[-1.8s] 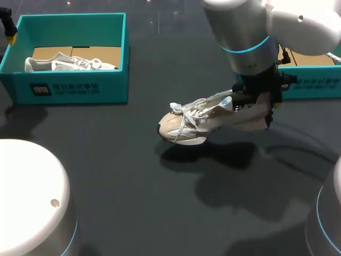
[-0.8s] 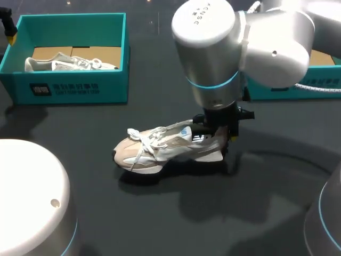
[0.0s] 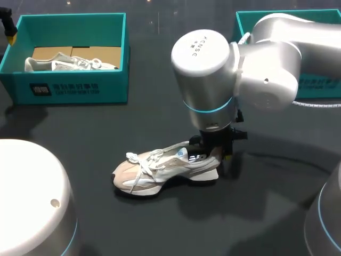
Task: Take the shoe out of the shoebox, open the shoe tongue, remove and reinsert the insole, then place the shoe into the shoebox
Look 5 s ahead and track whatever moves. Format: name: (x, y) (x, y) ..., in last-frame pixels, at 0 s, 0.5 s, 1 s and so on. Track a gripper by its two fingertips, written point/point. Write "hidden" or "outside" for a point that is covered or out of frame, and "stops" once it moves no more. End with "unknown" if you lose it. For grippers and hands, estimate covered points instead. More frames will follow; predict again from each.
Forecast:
robot's right gripper: (218, 159)/(223, 159) (216, 163)/(222, 163) (217, 166)/(222, 166) (213, 166)/(226, 165) (200, 155)/(230, 154) (206, 146)/(236, 141) (218, 147)/(244, 135) (234, 155)/(251, 135) (250, 162)/(252, 137) (259, 174)/(260, 148) (260, 176)/(260, 150)

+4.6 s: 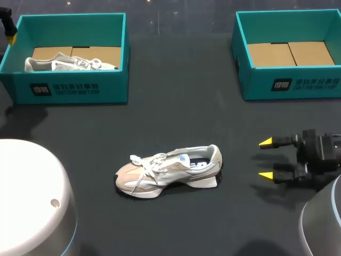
robot's right gripper: (259, 176)/(259, 150) (259, 175)/(259, 150) (251, 175)/(251, 150) (242, 177)/(240, 152) (232, 175)/(230, 150) (222, 176)/(220, 151) (216, 179)/(212, 153) (210, 180)/(206, 155) (205, 181)/(201, 156) (202, 182)/(198, 157) (199, 181)/(195, 159)

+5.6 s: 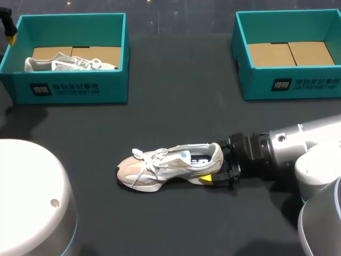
robot's left gripper: (9, 44)/outside (9, 44)/outside (22, 48)/outside (25, 51)/outside (46, 67)/(25, 84) (49, 72)/(46, 92) (60, 83)/(76, 100) (69, 102)/(99, 112) (88, 119)/(121, 126) (103, 134)/(137, 137) (129, 137)/(163, 140)

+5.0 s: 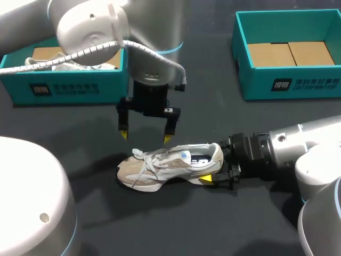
robot's left gripper: (129, 137)/(163, 140) (146, 144)/(179, 146) (156, 149)/(187, 149) (161, 154)/(190, 153) (164, 157)/(193, 159) (158, 158)/(186, 162) (157, 156)/(181, 160) (167, 157)/(184, 160) (168, 156)/(169, 156) (159, 153)/(172, 155) (171, 151)/(172, 151)

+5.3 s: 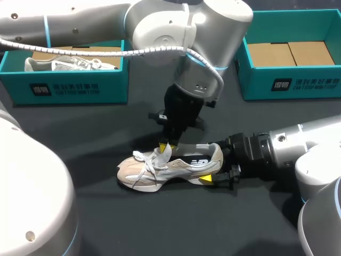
robot's left gripper: (162, 151)/(163, 151) (136, 155)/(137, 155) (123, 167)/(131, 168) (113, 167)/(133, 168) (127, 144)/(147, 146) (154, 129)/(167, 134) (174, 126)/(174, 126) (186, 135)/(186, 135) (187, 144)/(187, 144) (193, 149)/(193, 149) (191, 158)/(191, 158)

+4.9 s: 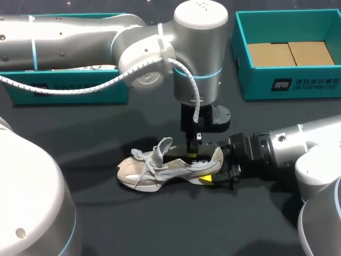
black and blue insole: (172, 167) (172, 167) (172, 167) (172, 167) (172, 167) (172, 165) (172, 163) (172, 161) (173, 159) (177, 159) (183, 157)
robot's left gripper: (192, 156)/(192, 156) (185, 165)/(185, 165) (178, 166)/(177, 172) (181, 168)/(180, 177) (182, 169)/(182, 170) (180, 162)/(180, 163) (178, 158)/(178, 159) (175, 155)/(175, 156) (174, 153)/(174, 154) (185, 152)/(185, 153) (192, 144)/(193, 157)

